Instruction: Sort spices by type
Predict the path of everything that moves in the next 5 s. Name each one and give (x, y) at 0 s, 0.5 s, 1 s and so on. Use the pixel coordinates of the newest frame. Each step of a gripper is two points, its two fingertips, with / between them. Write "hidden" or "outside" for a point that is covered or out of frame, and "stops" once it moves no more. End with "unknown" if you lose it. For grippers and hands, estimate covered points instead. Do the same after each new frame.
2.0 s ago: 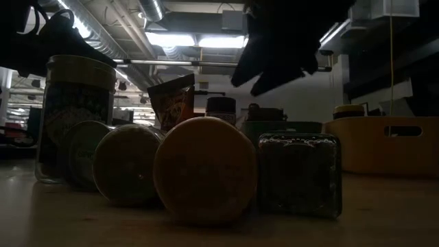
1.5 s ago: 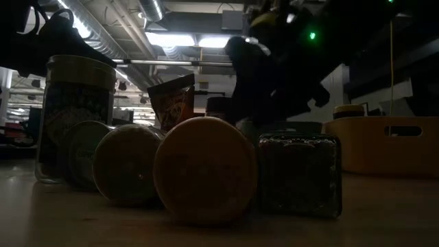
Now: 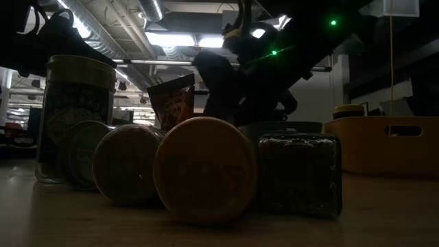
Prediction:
red spice jar with black lid: (221, 131) (226, 115) (251, 72) (272, 89) hidden hidden hidden hidden hidden hidden hidden
robot's right gripper: (204, 123)/(227, 125) (208, 110)/(224, 111) (238, 61)/(245, 58) (265, 95)/(266, 90) (275, 126)/(274, 121) (273, 127)/(273, 122) (276, 128)/(275, 121) (260, 103)/(264, 101) (260, 79)/(281, 91) (252, 70)/(296, 95) (256, 97)/(318, 128)

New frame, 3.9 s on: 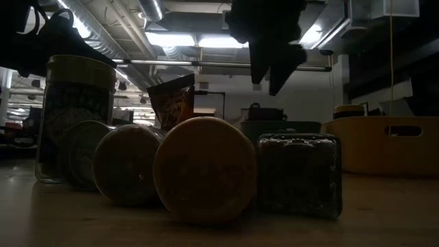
square glass bagel seasoning jar: (298, 174) (298, 174) (298, 174) (298, 174) (346, 170) (341, 128) (270, 72) (226, 58) (185, 59) (162, 90) (156, 102)
orange cylindrical spice bottle: (205, 170) (205, 170) (205, 170) (205, 170) (223, 171) (219, 171) (216, 171) (227, 171) (220, 171) (223, 171) (224, 171)
robot's left gripper: (115, 90)/(116, 68) (115, 90)/(116, 68) (115, 90)/(116, 68) (115, 90)/(116, 69) (115, 90)/(116, 69) (115, 90)/(116, 69) (115, 91)/(116, 70) (115, 91)/(116, 69) (115, 91)/(116, 69) (115, 91)/(117, 70) (105, 93)/(120, 79)
robot's right gripper: (257, 82)/(274, 92) (258, 71)/(298, 93) (251, 88)/(310, 120) (256, 142)/(322, 172) (281, 174)/(328, 191) (281, 141)/(317, 152) (235, 58)/(256, 67) (207, 48)/(224, 50) (168, 42)/(183, 47) (147, 78)/(160, 81) (141, 89)/(152, 92)

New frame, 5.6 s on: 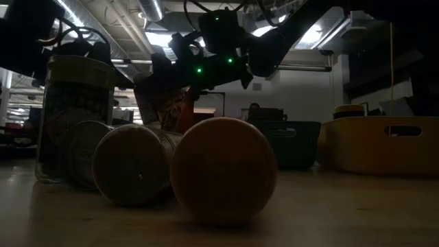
square glass bagel seasoning jar: (152, 108) (154, 121) (157, 130) (160, 132) stops
robot's left gripper: (120, 101)/(135, 86) (129, 108)/(144, 95) (128, 117)/(142, 108) (128, 116)/(142, 109) (128, 117)/(142, 109) (133, 107)/(143, 94) (138, 81)/(134, 60) (117, 52)/(84, 15) (112, 12)/outside (119, 47)/(62, 12) (111, 69)/(56, 38)
robot's right gripper: (139, 88)/(150, 92) (143, 103)/(154, 105) (146, 111)/(157, 112) (148, 116)/(159, 117) (149, 119)/(163, 119) (149, 115)/(163, 116) (146, 95)/(160, 97) (151, 78)/(164, 80) (169, 49)/(180, 54) (207, 22)/(216, 25) (225, 12)/(234, 12)

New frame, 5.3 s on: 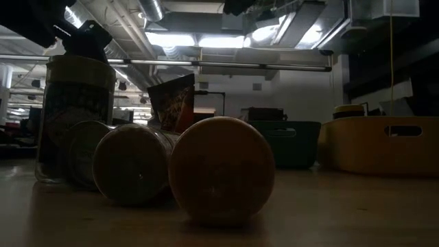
tall glass jar with yellow lid: (76, 119) (76, 119) (76, 119) (76, 119) (76, 119) (87, 99) (106, 62) (105, 76) (101, 96) (102, 113) (104, 126)
round jar of greenish-brown spice: (135, 164) (135, 164) (135, 164) (135, 164) (135, 164) (140, 164) (149, 165) stops
robot's left gripper: (109, 72)/(54, 44) (111, 78)/(58, 52) (111, 105)/(61, 90) (114, 102)/(65, 86) (112, 101)/(70, 88) (113, 79)/(81, 61) (120, 52)/(110, 39) (111, 62)/(115, 60) (104, 84)/(115, 84) (104, 104)/(119, 106) (110, 114)/(124, 118)
robot's right gripper: (226, 11)/(235, 12) (226, 11)/(235, 12) (226, 11)/(235, 12) (226, 12)/(235, 12) (232, 14)/(240, 14) (257, 25)/(264, 22) (238, 41)/(248, 41) (215, 47)/(226, 55) (189, 50)/(203, 62) (185, 70)/(198, 78) (186, 71)/(198, 77)

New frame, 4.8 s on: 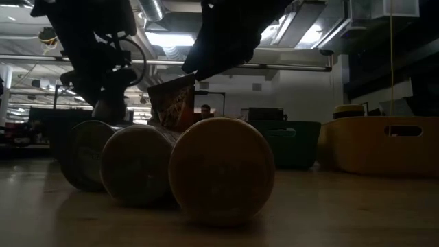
red and black spice packet: (177, 119) (177, 119) (177, 119) (177, 119) (177, 119) (177, 119) (177, 120) (173, 119) (174, 107) (193, 91) (213, 107)
robot's left gripper: (110, 112)/(125, 115) (109, 116)/(121, 121) (108, 116)/(121, 121) (106, 118)/(121, 123) (107, 115)/(122, 119) (108, 102)/(124, 100) (109, 90)/(124, 84) (115, 85)/(127, 76) (115, 82)/(125, 72) stops
robot's right gripper: (186, 71)/(198, 77) (186, 71)/(198, 77) (188, 72)/(199, 78) (188, 72)/(199, 79) (186, 68)/(196, 78) (182, 80)/(193, 89) (162, 108)/(178, 110) (173, 111)/(174, 111) (170, 76)/(171, 76) (192, 62)/(192, 62) (209, 85)/(209, 85)

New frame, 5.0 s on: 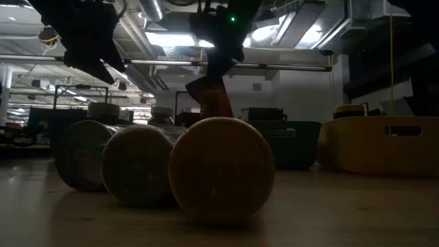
orange cylindrical spice bottle: (222, 171) (222, 171) (222, 171) (222, 171) (222, 171) (222, 171) (222, 171) (222, 171) (222, 171) (281, 171) (305, 170)
red and black spice packet: (213, 107) (227, 127) hidden hidden hidden hidden hidden hidden hidden hidden hidden
robot's left gripper: (116, 81)/(125, 71) (116, 81)/(125, 71) (116, 81)/(124, 71) (115, 78)/(121, 68) (109, 74)/(111, 59) (109, 73)/(108, 59) (105, 77)/(103, 66) stops
robot's right gripper: (209, 85)/(209, 85) (210, 88)/(213, 88) (199, 60)/(211, 70) (219, 28)/(243, 45) (238, 39)/(267, 62) (230, 74)/(269, 94) (195, 86)/(261, 117) (194, 117)/(269, 145) (196, 130)/(268, 154) (217, 170)/(289, 184) (242, 181)/(282, 187)

